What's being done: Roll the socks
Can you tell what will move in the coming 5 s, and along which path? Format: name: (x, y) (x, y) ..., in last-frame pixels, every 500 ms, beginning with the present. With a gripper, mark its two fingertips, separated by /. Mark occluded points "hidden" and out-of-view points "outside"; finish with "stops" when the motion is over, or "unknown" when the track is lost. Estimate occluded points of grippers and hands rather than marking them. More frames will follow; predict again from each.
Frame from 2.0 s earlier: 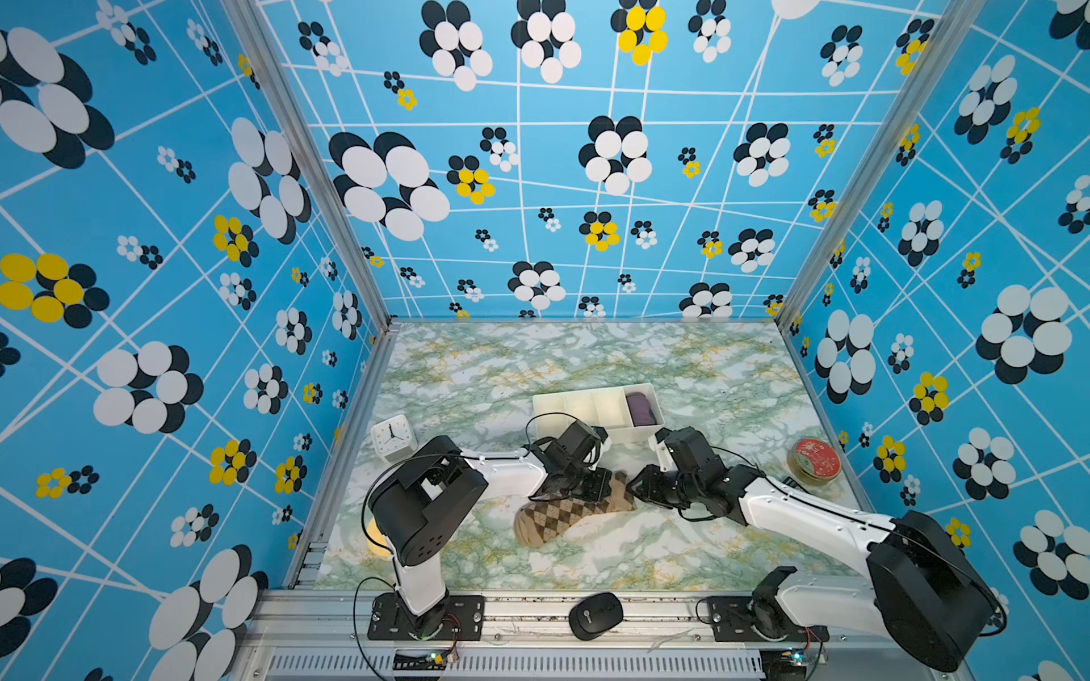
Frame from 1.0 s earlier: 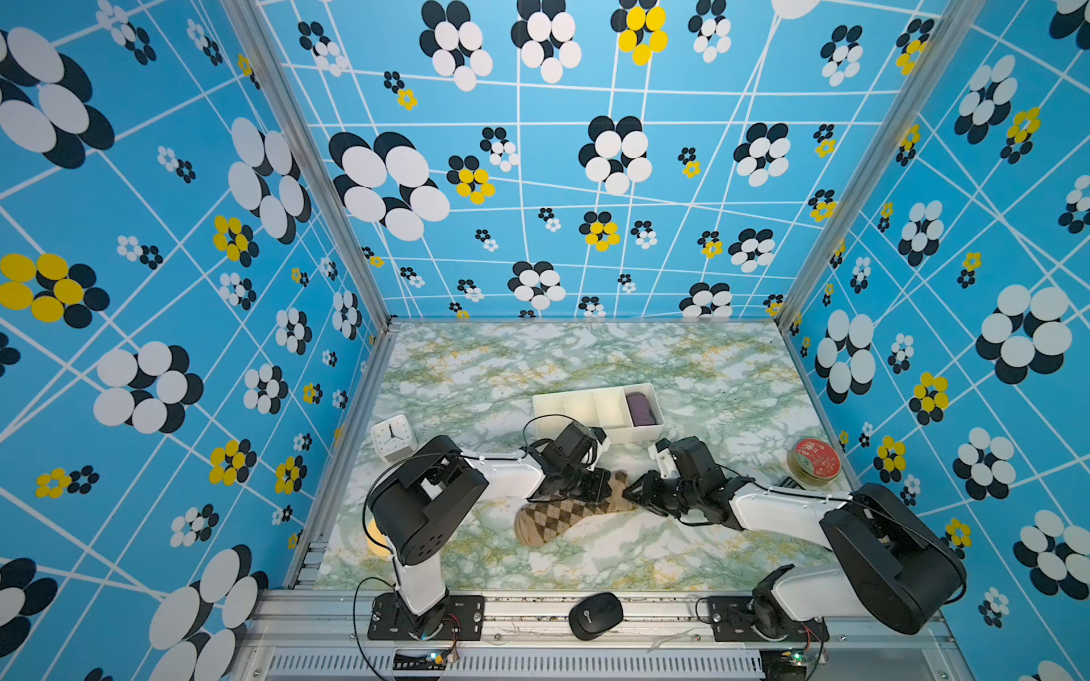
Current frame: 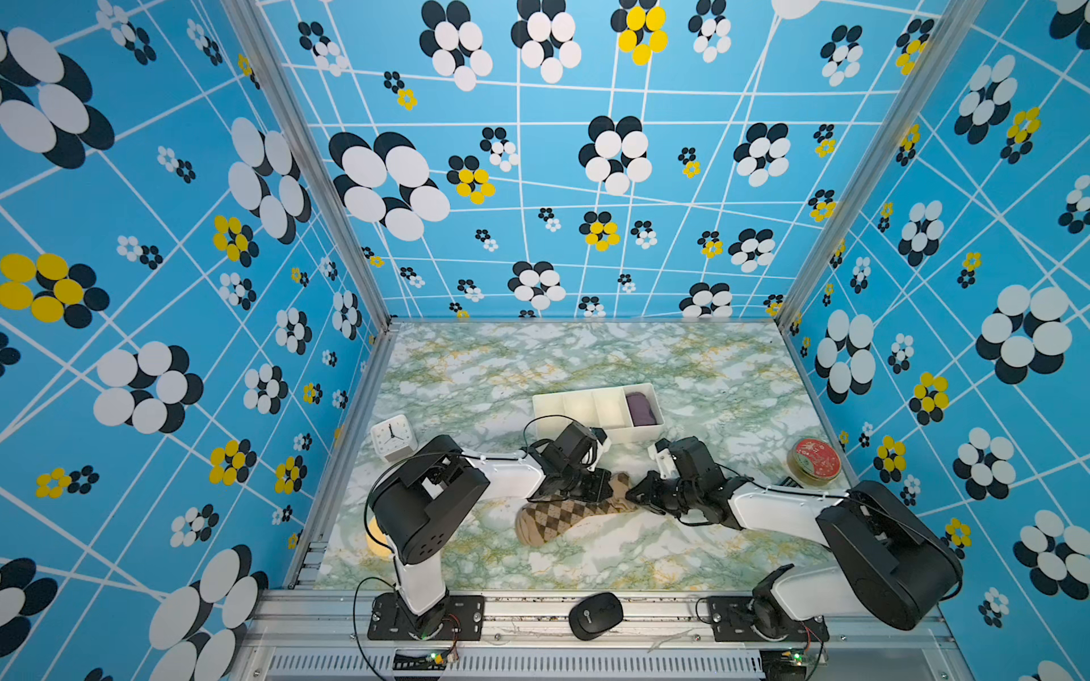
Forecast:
robot's left gripper: (611, 494)/(611, 494) (611, 494)/(611, 494) (608, 492)/(608, 492) (581, 510)/(581, 510) (584, 505)/(584, 505) stops
robot's right gripper: (627, 496)/(629, 497) (629, 490)/(631, 490) (634, 495)/(636, 494) (632, 490)/(635, 490) (624, 484)/(626, 483) (617, 489)/(622, 486) (612, 492)/(617, 489) (607, 495)/(618, 487) (605, 497)/(618, 488) (601, 499)/(615, 489) (594, 499)/(609, 489)

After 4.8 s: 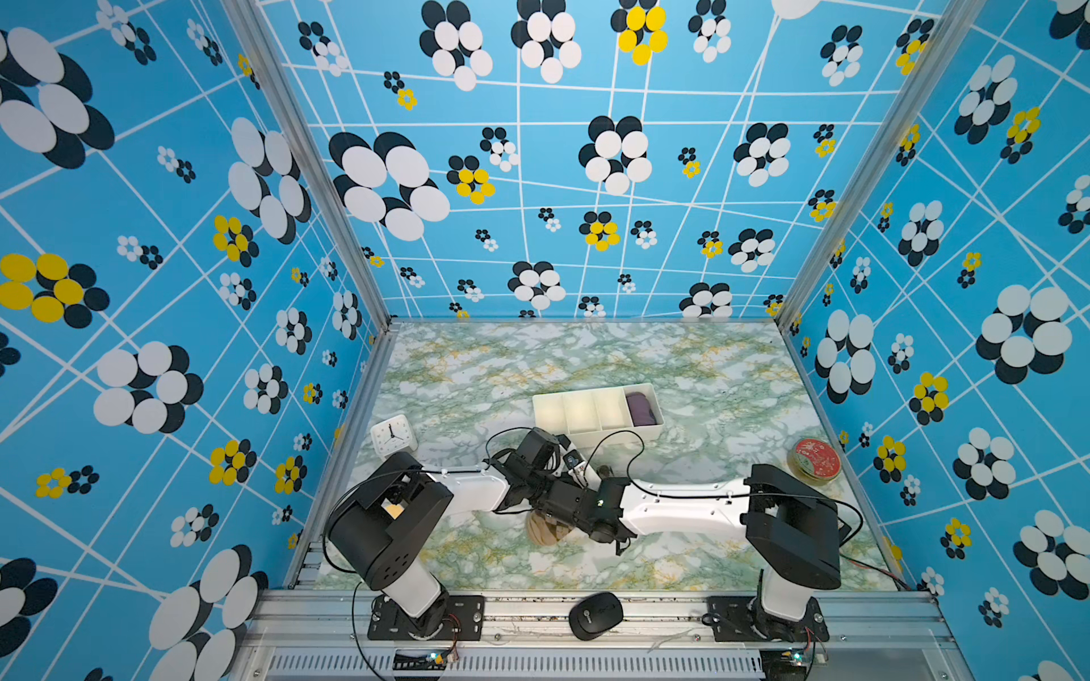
robot's left gripper: (585, 500)/(585, 500) (584, 500)/(584, 500) (581, 500)/(581, 500) (586, 478)/(586, 478) (592, 474)/(592, 474) (597, 484)/(597, 484) (595, 491)/(595, 491) stops

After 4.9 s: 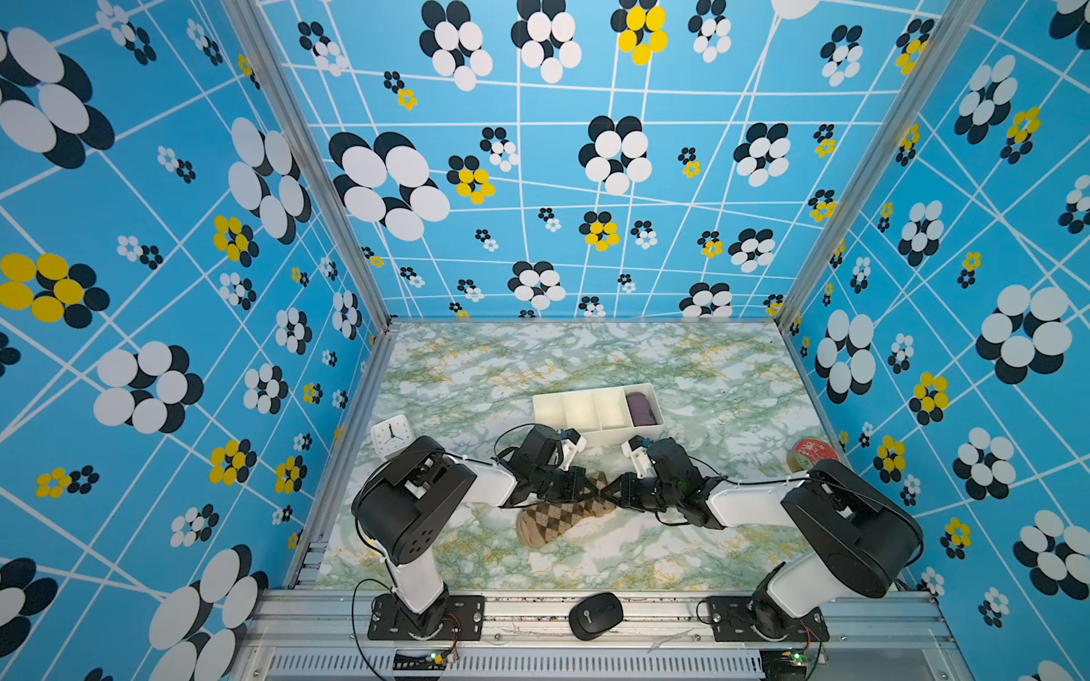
robot's left gripper: (596, 494)/(596, 494) (595, 497)/(595, 497) (601, 501)/(601, 501) (603, 503)/(603, 503) (602, 505)/(602, 505) (598, 506)/(598, 506) (598, 506)/(598, 506) (589, 508)/(592, 508) (577, 515)/(581, 515) stops

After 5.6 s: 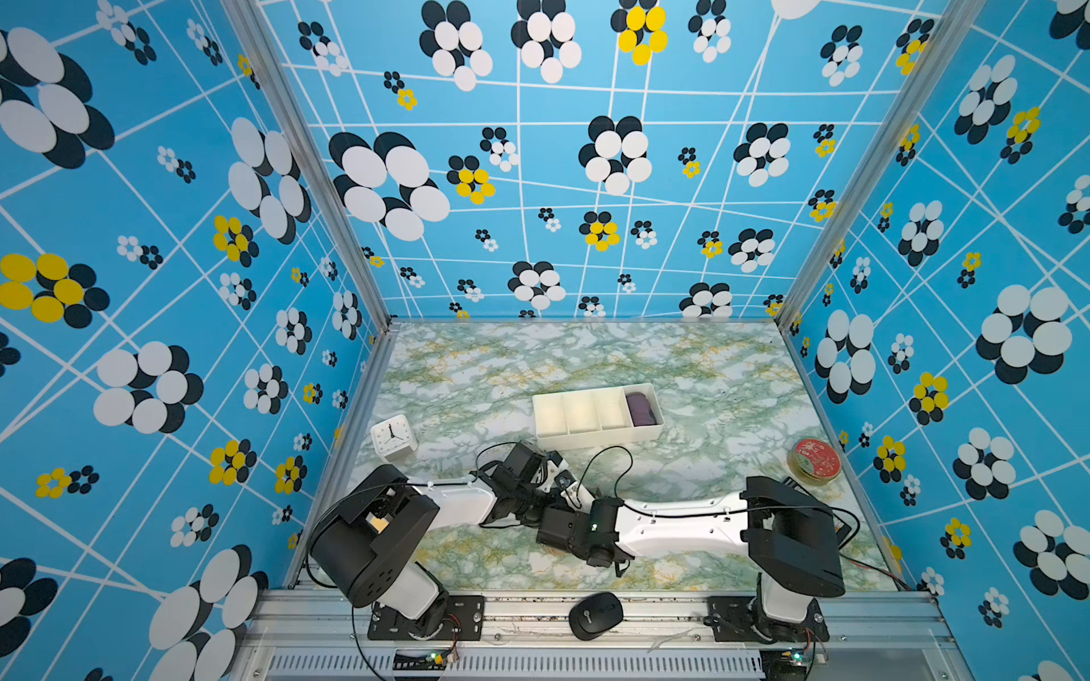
brown argyle socks: (560, 524) (559, 523) (559, 523) (562, 524) (563, 524) (564, 524) (564, 523) (569, 515) (579, 510) stops
robot's left gripper: (573, 520)/(577, 520) (568, 519)/(571, 519) (581, 514)/(583, 513) (589, 513)/(591, 512) (595, 510)/(596, 510) (597, 507)/(597, 507) (598, 507)/(598, 507) (605, 504)/(605, 504) stops
robot's right gripper: (597, 513)/(599, 511) (598, 513)/(600, 511) (603, 511)/(605, 509) (607, 509)/(609, 507) (608, 508)/(610, 507) (606, 508)/(608, 507) (604, 510)/(607, 508) (598, 514)/(607, 509) (609, 511)/(625, 506) (631, 495)/(643, 496) (635, 500)/(644, 501)

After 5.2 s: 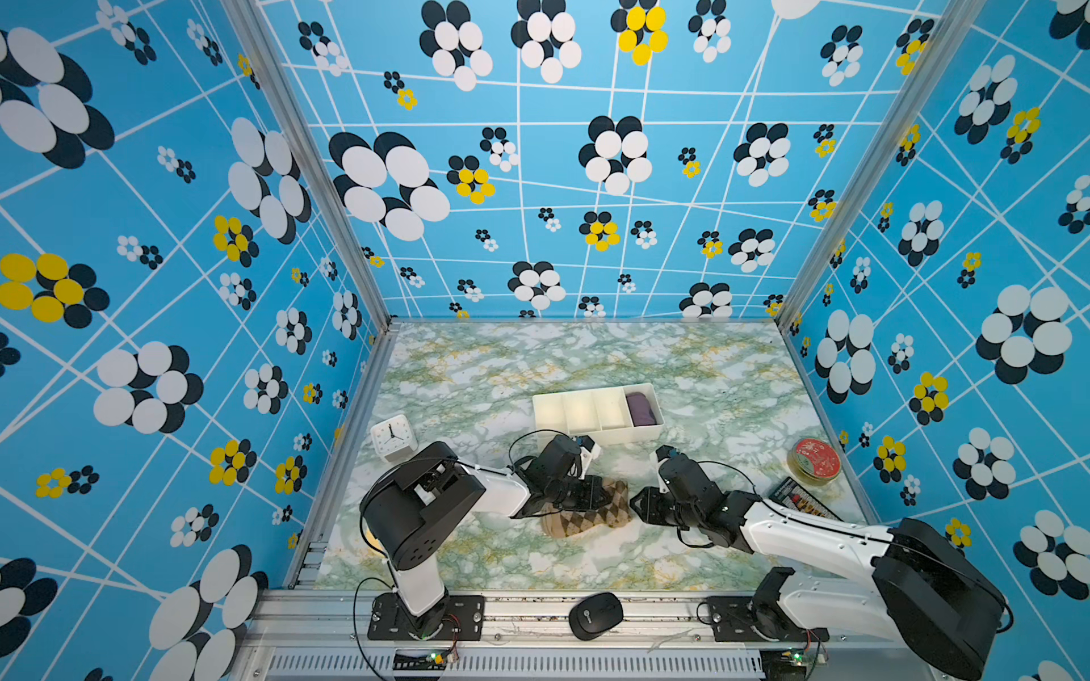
robot's left gripper: (609, 501)/(609, 501) (608, 501)/(608, 501) (608, 501)/(608, 501) (605, 498)/(605, 498) (603, 496)/(603, 496) (599, 498)/(601, 498) (585, 496)/(588, 496) (619, 488)/(622, 488) (617, 498)/(619, 498) stops
robot's right gripper: (631, 503)/(640, 504) (622, 503)/(631, 504) (612, 503)/(623, 504) (604, 501)/(614, 503) (606, 500)/(607, 500) (611, 499)/(612, 499) (620, 498)/(621, 498) (618, 499)/(620, 498) (619, 499)/(620, 499) (619, 500)/(624, 499) (619, 499)/(633, 498)

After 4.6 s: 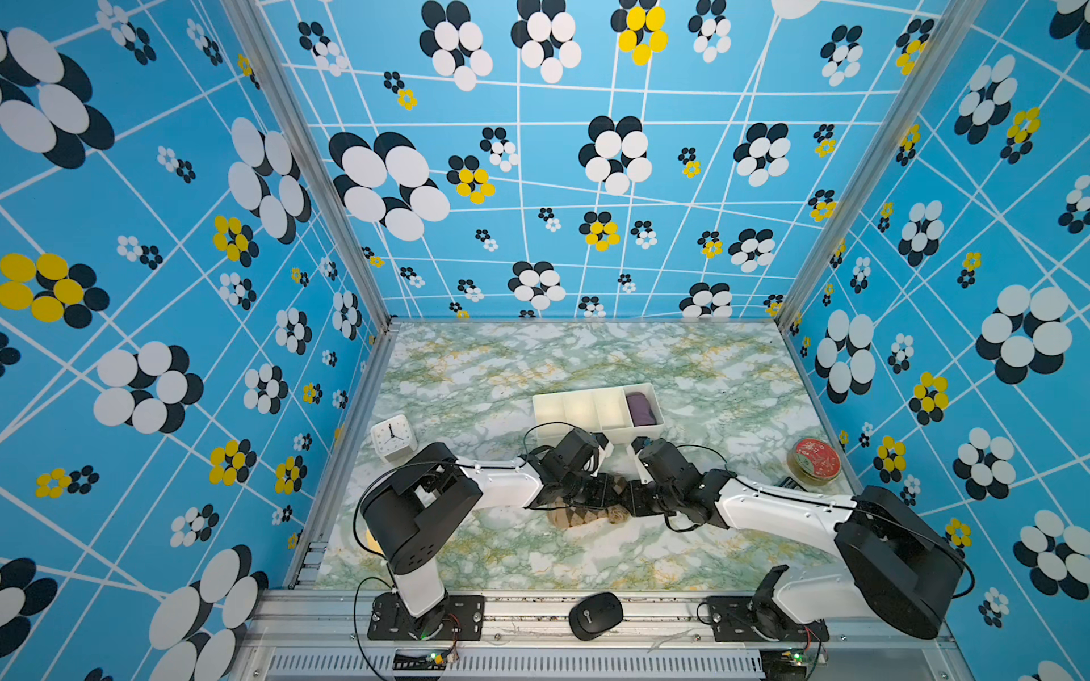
robot's left gripper: (617, 501)/(617, 501) (616, 501)/(616, 501) (610, 498)/(610, 498) (601, 500)/(601, 500) (602, 500)/(602, 500) (603, 499)/(603, 499) (604, 499)/(604, 499) (594, 498)/(595, 498) (577, 493)/(578, 494) (599, 491)/(600, 491) (607, 491)/(607, 492)

